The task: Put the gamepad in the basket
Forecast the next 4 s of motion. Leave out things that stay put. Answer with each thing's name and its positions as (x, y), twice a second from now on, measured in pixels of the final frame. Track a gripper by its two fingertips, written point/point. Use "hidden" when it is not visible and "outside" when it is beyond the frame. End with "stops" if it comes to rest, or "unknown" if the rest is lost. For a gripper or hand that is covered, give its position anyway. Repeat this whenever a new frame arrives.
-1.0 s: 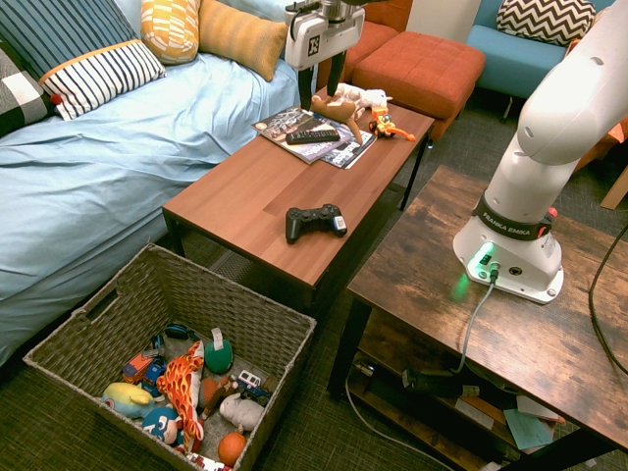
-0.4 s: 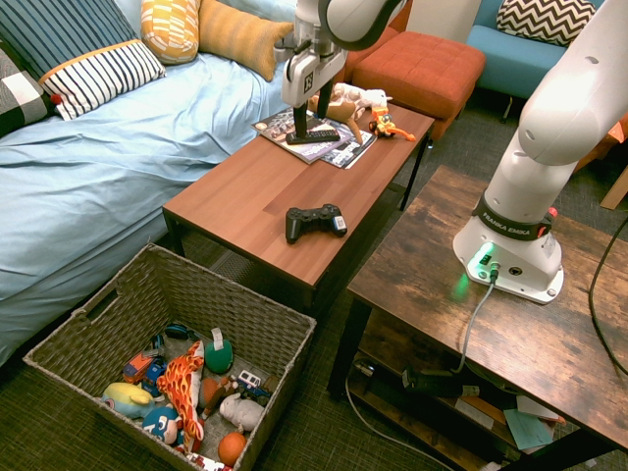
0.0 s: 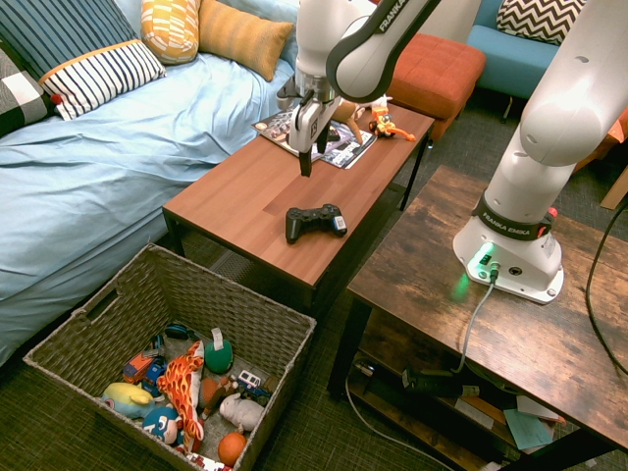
black gamepad: (315, 222) (315, 222) (315, 222) (315, 222) (316, 223) (270, 226) (225, 230) (207, 287) (197, 335)
robot gripper: (306, 176)/(321, 152) (306, 202)/(317, 176) (309, 227)/(316, 199) (309, 232)/(314, 209) (308, 236)/(313, 219) (258, 237)/(266, 218) (209, 237)/(219, 218) (190, 295)/(201, 276) (180, 343)/(190, 326)

